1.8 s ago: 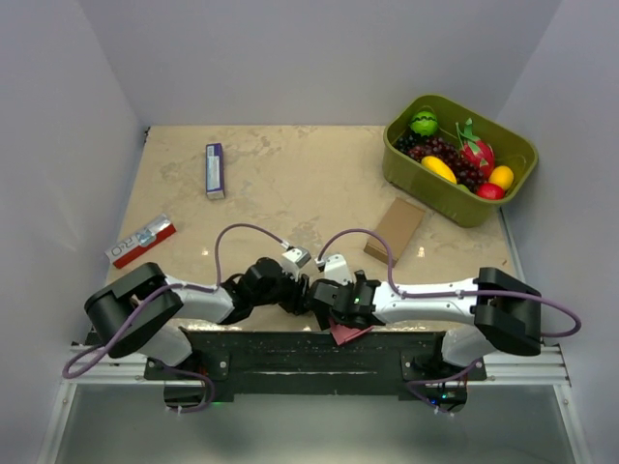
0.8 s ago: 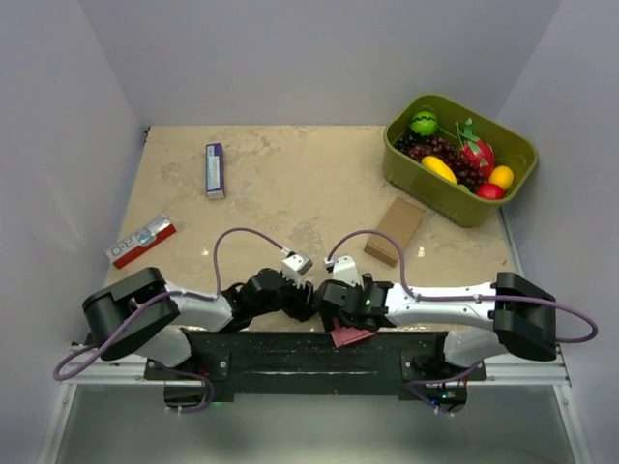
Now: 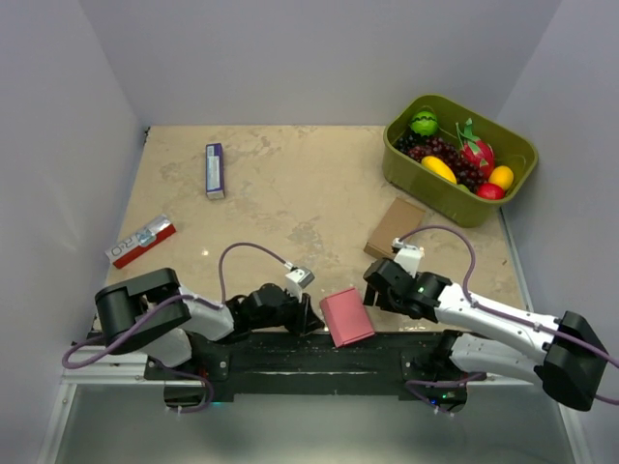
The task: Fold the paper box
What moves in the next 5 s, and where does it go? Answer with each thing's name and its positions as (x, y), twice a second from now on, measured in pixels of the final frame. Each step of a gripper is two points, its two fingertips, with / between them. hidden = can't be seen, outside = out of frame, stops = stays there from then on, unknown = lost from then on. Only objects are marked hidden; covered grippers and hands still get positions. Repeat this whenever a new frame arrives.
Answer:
pink paper box: (347, 316) (351, 317) (351, 318) (345, 314) (327, 299) (321, 295) (321, 295) (325, 295) (328, 298) (324, 298) (322, 298)
robot's left gripper: (322, 322)/(325, 323) (334, 323)/(335, 324) (336, 324)/(337, 325) (331, 319)/(332, 320) (316, 275)/(319, 277) (291, 273)/(295, 275) (292, 286)/(293, 287) (298, 293)/(299, 294) (304, 295)/(305, 296) (302, 301)/(303, 301) (296, 308)/(302, 311)
robot's right gripper: (370, 296)/(397, 302) (373, 310)/(396, 313) (369, 313)/(388, 312) (364, 313)/(384, 310) (340, 308)/(368, 309) (331, 316)/(358, 319) (317, 320)/(342, 322) (325, 321)/(348, 324) (328, 322)/(349, 325) (328, 323)/(349, 324) (338, 320)/(364, 322)

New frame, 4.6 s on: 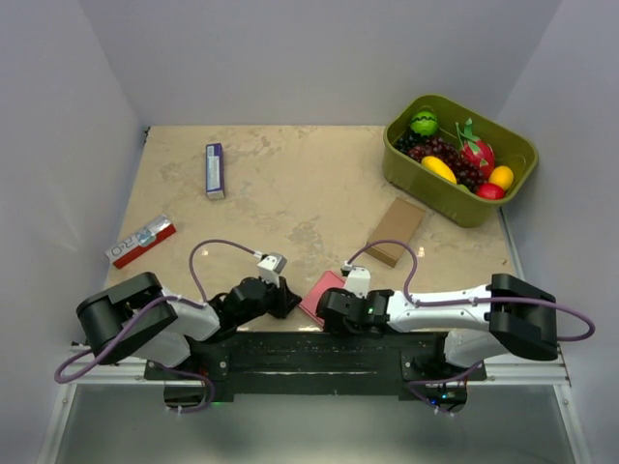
pink paper box: (324, 298) (322, 298) (320, 299) (320, 299) (320, 299) (321, 299) (324, 306) (324, 308) stops
robot's left gripper: (302, 301)/(303, 302) (292, 307)/(299, 311) (284, 279)/(295, 283) (298, 272)/(306, 276) (296, 272)/(303, 275) (294, 273)/(296, 273) (313, 277)/(313, 277) (291, 264)/(303, 269) (279, 290)/(289, 294) (290, 295)/(297, 299) (302, 296)/(304, 297)
robot's right gripper: (328, 323)/(349, 324) (339, 317)/(365, 319) (352, 284)/(375, 287) (343, 280)/(364, 281) (339, 277)/(359, 279) (339, 277)/(358, 279) (337, 276)/(354, 278) (336, 275)/(368, 277) (315, 293)/(347, 284) (305, 305)/(335, 293) (308, 309)/(338, 295)

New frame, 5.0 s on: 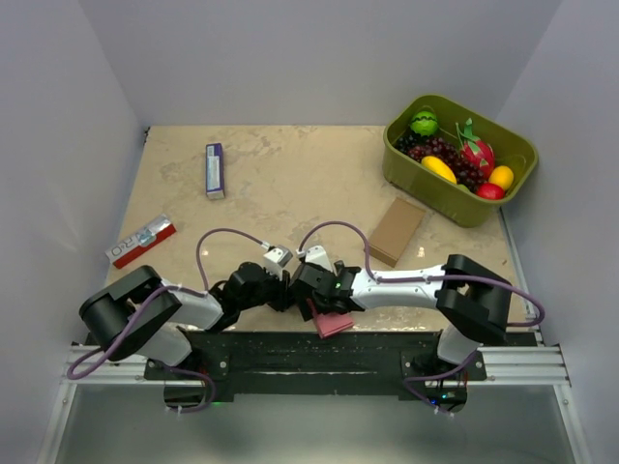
pink paper box: (327, 310) (326, 311) (323, 311) (316, 313) (316, 313) (315, 314) (318, 315) (320, 315) (320, 311) (325, 272) (327, 263)
robot's left gripper: (302, 296)/(303, 297) (295, 296)/(303, 301) (278, 288)/(290, 294) (284, 267)/(294, 281) (292, 279)/(296, 300) (293, 284)/(295, 306) (296, 288)/(296, 300) (298, 291)/(299, 299) (296, 279)/(300, 298) (260, 243)/(284, 263) (246, 245)/(274, 261)
robot's right gripper: (308, 309)/(338, 295) (309, 308)/(335, 297) (304, 303)/(329, 291) (299, 310)/(318, 294) (299, 313)/(313, 297) (301, 315)/(310, 298) (303, 316)/(311, 299) (306, 317)/(314, 299) (305, 313)/(315, 295) (309, 265)/(335, 256) (313, 253)/(341, 246)

